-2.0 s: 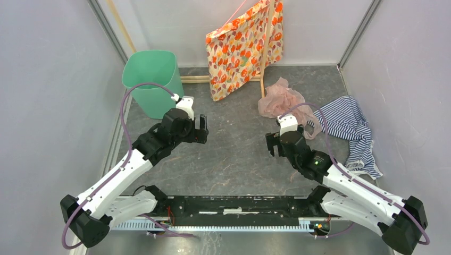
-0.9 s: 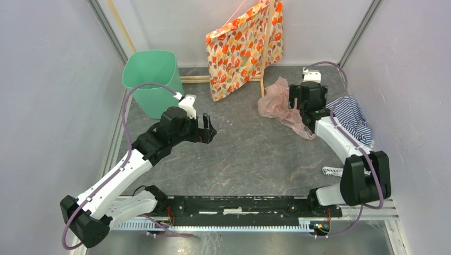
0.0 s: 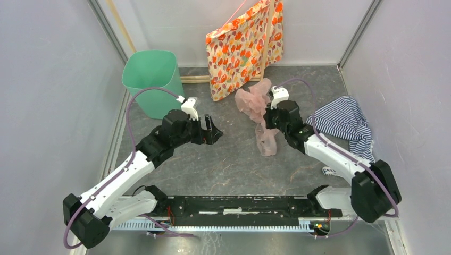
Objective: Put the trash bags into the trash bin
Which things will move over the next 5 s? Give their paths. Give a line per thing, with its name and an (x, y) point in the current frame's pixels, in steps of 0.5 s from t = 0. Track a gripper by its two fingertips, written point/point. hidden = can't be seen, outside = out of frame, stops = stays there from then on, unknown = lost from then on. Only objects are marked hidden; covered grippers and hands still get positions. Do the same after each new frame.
pink plastic trash bag: (258, 111) (236, 125) (231, 127) (237, 126) (237, 132) (231, 132) (226, 131) (221, 130) (216, 129) (216, 130) (228, 121)
robot's left gripper: (206, 131)/(222, 134) (220, 140)/(233, 143) (229, 150)/(242, 155) (227, 154)/(239, 158) (224, 152)/(224, 152) (213, 149)/(213, 149) (212, 147)/(212, 147) (211, 142)/(211, 142) (211, 140)/(211, 140) (208, 139)/(208, 139) (205, 125)/(205, 125)
robot's right gripper: (265, 116)/(265, 116) (246, 127)/(246, 127) (238, 130)/(238, 130) (239, 128)/(239, 128) (240, 126)/(258, 124) (259, 131)/(276, 125) (244, 123)/(260, 114) (231, 108)/(243, 99) (222, 114)/(232, 105) (226, 104)/(226, 104) (259, 109)/(259, 109)

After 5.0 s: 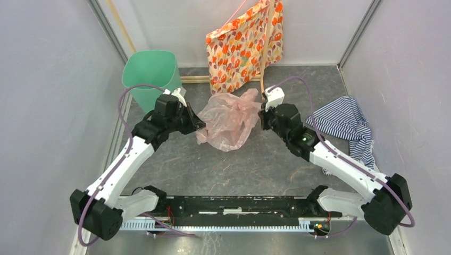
pink plastic trash bag: (229, 120) (238, 134) (239, 135) (242, 127) (242, 127) (242, 127) (240, 121) (232, 121) stops
robot's left gripper: (206, 125)/(206, 125) (213, 136)/(213, 136) (213, 138)/(213, 138) (208, 138)/(213, 136) (202, 143)/(214, 140) (207, 142)/(213, 141) (212, 134)/(212, 134) (196, 125)/(196, 125) (190, 120)/(190, 120) stops
robot's right gripper: (259, 113)/(259, 113) (243, 145)/(255, 135) (219, 134)/(230, 126) (227, 131)/(237, 126) (226, 132)/(237, 128) (226, 132)/(238, 127) (227, 127)/(240, 123) (230, 125)/(247, 116) (263, 134)/(282, 127) (260, 127)/(276, 121) (259, 113)/(262, 112)

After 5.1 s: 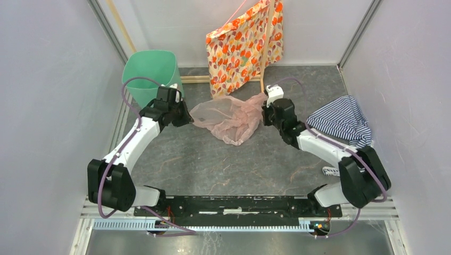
pink plastic trash bag: (232, 118) (294, 36) (263, 97) (270, 92) (258, 129) (255, 136) (246, 143) (226, 152) (226, 155) (226, 145) (230, 123)
robot's left gripper: (194, 121)/(194, 121) (208, 67)/(208, 67) (225, 128)/(225, 128) (219, 134)/(219, 134) (218, 135)/(218, 135) (219, 135)/(219, 135) (217, 130)/(229, 132) (217, 113)/(232, 114) (230, 138)/(234, 138) (222, 121)/(222, 121) (226, 97)/(235, 96)
robot's right gripper: (263, 113)/(263, 113) (321, 64)/(321, 64) (270, 108)/(270, 108) (268, 141)/(268, 141) (272, 148)/(272, 148) (277, 176)/(277, 176) (270, 170)/(270, 170) (273, 176)/(273, 176) (272, 174)/(272, 174) (273, 175)/(273, 175) (258, 148)/(258, 148)

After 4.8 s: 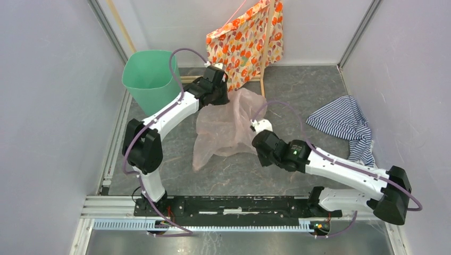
pink plastic trash bag: (228, 125) (234, 118) (236, 111) (235, 111) (238, 111) (239, 112) (241, 114) (242, 114) (237, 95) (244, 102) (255, 119)
robot's left gripper: (228, 101)/(228, 101) (216, 91)/(233, 90) (197, 123)/(216, 124) (197, 151)/(215, 152) (211, 146)/(223, 147) (221, 126)/(221, 126) (215, 121)/(215, 121) (214, 120)/(214, 120) (215, 116)/(215, 116) (227, 47)/(227, 47) (219, 145)/(219, 145)
robot's right gripper: (261, 156)/(261, 156) (262, 136)/(262, 136) (259, 125)/(259, 125) (256, 124)/(256, 124) (255, 124)/(255, 124) (255, 128)/(271, 121) (268, 144)/(284, 139) (271, 148)/(287, 144) (272, 131)/(272, 131) (304, 40)/(304, 40) (271, 143)/(271, 143)

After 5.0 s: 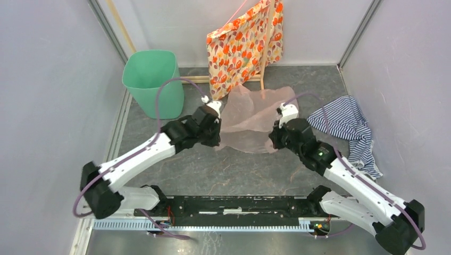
pink plastic trash bag: (255, 120) (249, 122) (252, 119) (270, 120) (280, 120) (283, 120) (286, 118) (294, 113) (306, 111) (313, 107) (312, 99)
green trash bin: (153, 83) (153, 83) (153, 83) (153, 83) (153, 83) (154, 84) (163, 104) (186, 128) (203, 132) (209, 132) (208, 132)
robot's left gripper: (220, 140)/(220, 140) (219, 110)/(224, 111) (199, 84)/(221, 85) (164, 72)/(187, 66) (161, 77)/(175, 74) (171, 82)/(175, 81) (185, 95)/(185, 95) (207, 126)/(207, 126) (235, 141)/(235, 141) (235, 134)/(245, 136) (216, 105)/(231, 107)
robot's right gripper: (269, 135)/(269, 135) (274, 105)/(274, 105) (280, 80)/(280, 80) (281, 75)/(281, 75) (286, 82)/(286, 82) (285, 84)/(285, 84) (285, 79)/(285, 79) (306, 65)/(306, 65) (319, 58)/(319, 58) (320, 53)/(320, 53) (318, 43)/(318, 43)

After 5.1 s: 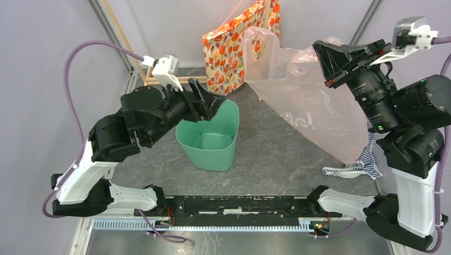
pink plastic trash bag: (312, 97) (309, 101) (299, 106) (275, 96) (229, 78) (224, 81) (224, 85) (227, 93) (220, 105) (219, 102) (212, 105)
robot's left gripper: (208, 96)/(225, 97) (208, 52)/(231, 50) (231, 60)/(236, 60) (190, 43)/(190, 43) (167, 55)/(167, 55) (164, 64)/(164, 64) (167, 68)/(167, 68) (156, 72)/(156, 72) (150, 83)/(150, 83) (146, 77)/(146, 77) (145, 75)/(145, 75)
robot's right gripper: (317, 40)/(317, 40) (317, 42)/(317, 42) (316, 42)/(316, 42) (303, 6)/(303, 6) outside (249, 5)/(249, 5) (250, 5)/(250, 5) (243, 5)/(243, 5) (200, 35)/(202, 33) (233, 64)/(246, 46) (263, 120)/(283, 107)

